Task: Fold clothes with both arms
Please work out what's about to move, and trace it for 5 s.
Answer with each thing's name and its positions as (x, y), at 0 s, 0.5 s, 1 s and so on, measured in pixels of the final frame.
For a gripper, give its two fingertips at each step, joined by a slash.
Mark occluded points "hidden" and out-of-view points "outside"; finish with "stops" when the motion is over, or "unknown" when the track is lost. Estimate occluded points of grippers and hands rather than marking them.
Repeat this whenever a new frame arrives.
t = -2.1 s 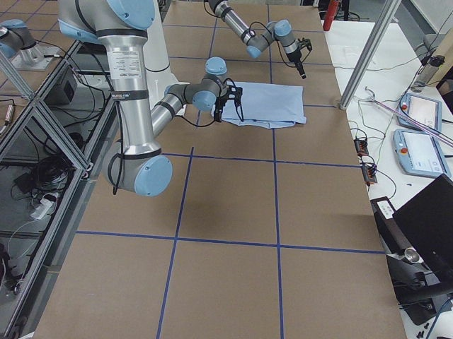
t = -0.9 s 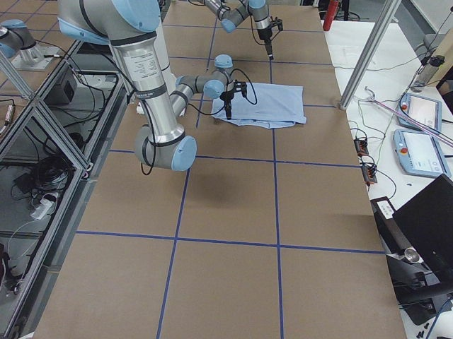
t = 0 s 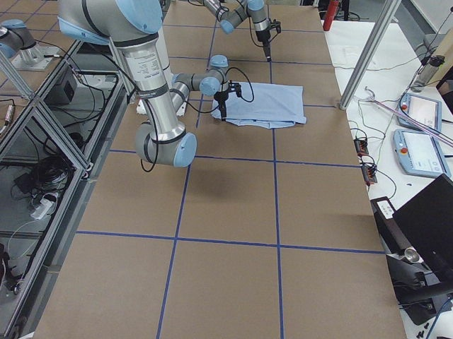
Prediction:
robot's left gripper: (268, 55)/(269, 62) (266, 57)/(267, 64) (264, 60)/(265, 66) (262, 62)/(263, 68) stops
robot's right gripper: (221, 110)/(223, 121) (219, 114)/(221, 123) (219, 116)/(222, 125) (220, 117)/(222, 126) (220, 115)/(223, 124) (222, 113)/(225, 123) (223, 113)/(226, 123) (225, 116)/(228, 126) (228, 122)/(231, 132) (228, 116)/(230, 125) (237, 107)/(241, 117)

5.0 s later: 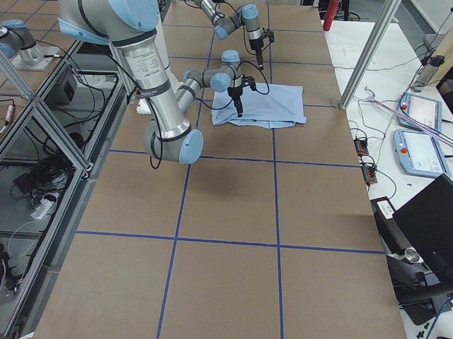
robot's right gripper: (236, 107)/(240, 117) (240, 107)/(244, 116) (241, 111)/(243, 116) (241, 112)/(242, 116) (241, 114)/(241, 114) (242, 116)/(243, 116) (239, 128)/(239, 128) (244, 124)/(246, 130) (258, 115)/(263, 125) (269, 117)/(274, 126) (273, 121)/(279, 130)

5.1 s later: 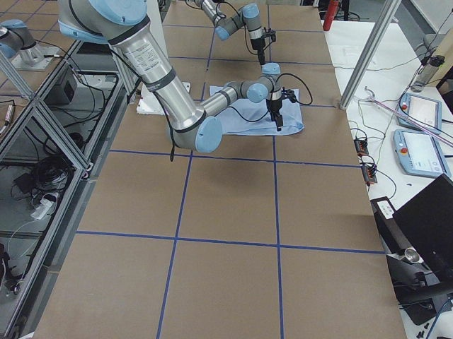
robot's left gripper: (263, 65)/(264, 71) (263, 65)/(264, 71) (263, 65)/(264, 71) (261, 64)/(261, 70) (236, 72)/(240, 76) (212, 83)/(219, 88) (209, 85)/(216, 90) (211, 87)/(217, 91) (212, 89)/(215, 91) stops
robot's right gripper: (273, 122)/(279, 131) (275, 126)/(280, 135) (278, 133)/(285, 143) (276, 125)/(282, 136) (256, 114)/(258, 128) (243, 109)/(243, 123) (242, 109)/(242, 123) (242, 109)/(242, 123) (242, 109)/(242, 123) (242, 109)/(242, 123) (235, 106)/(232, 119)

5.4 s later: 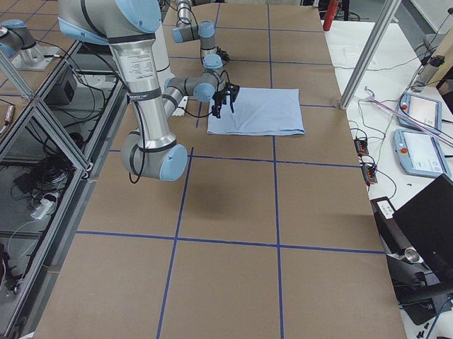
light blue shirt: (255, 112) (255, 112) (255, 112) (255, 112) (255, 112) (255, 112) (255, 112) (255, 112) (254, 111) (248, 107) (234, 102)
robot's left gripper: (213, 88)/(213, 88) (212, 88)/(212, 88) (212, 88)/(212, 89) (212, 88)/(212, 89) (212, 89)/(212, 89) (212, 89)/(212, 89) (212, 89)/(212, 89) (212, 89)/(212, 89) (212, 88)/(212, 88) (204, 80)/(204, 80) (190, 70)/(190, 70)
robot's right gripper: (225, 105)/(219, 118) (218, 114)/(210, 124) (213, 116)/(204, 126) (213, 115)/(205, 125) (213, 116)/(205, 126) (212, 118)/(206, 126) (212, 119)/(207, 124) (212, 120)/(211, 120) (213, 116)/(213, 117) (210, 107)/(209, 108) (195, 97)/(195, 98)

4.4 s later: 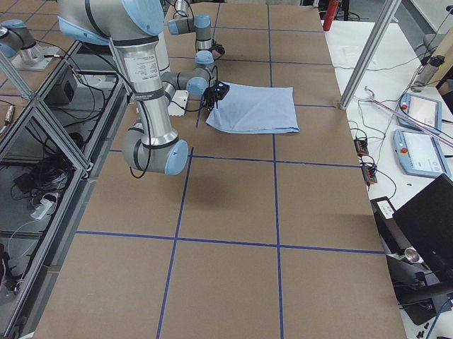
light blue shirt: (252, 109) (236, 103) (238, 102) (243, 102) (246, 102) (250, 103) stops
robot's left gripper: (207, 82)/(207, 82) (191, 72)/(191, 72) (196, 68)/(196, 68) (219, 71)/(219, 71) (237, 72)/(237, 72) (260, 76)/(261, 76) (270, 70)/(277, 74) (269, 60)/(276, 65) stops
robot's right gripper: (212, 110)/(211, 111) (197, 97)/(197, 98) (203, 98)/(203, 99) (229, 97)/(228, 97) (247, 97)/(247, 98) (265, 100)/(265, 101) (282, 97)/(277, 106) (274, 92)/(267, 102) (259, 97)/(253, 106) (260, 103)/(257, 112) (268, 111)/(267, 119)

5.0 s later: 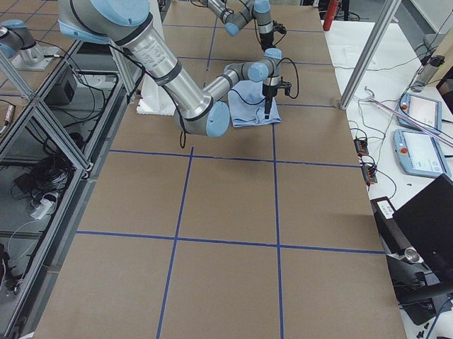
robot's left gripper: (267, 59)/(273, 64) (267, 59)/(273, 64) (269, 55)/(275, 60) (270, 53)/(275, 58) (269, 53)/(275, 58) (269, 53)/(274, 58) (269, 53)/(274, 59) (270, 51)/(276, 56) (279, 30)/(281, 36) outside/(279, 5) outside
robot's right gripper: (268, 110)/(266, 119) (275, 115)/(276, 123) (281, 111)/(283, 120) (265, 106)/(265, 116) (257, 108)/(258, 117) (262, 113)/(263, 123) (269, 117)/(270, 126) (281, 116)/(283, 125) (297, 120)/(300, 133) (295, 154)/(299, 173) (267, 200)/(272, 224)

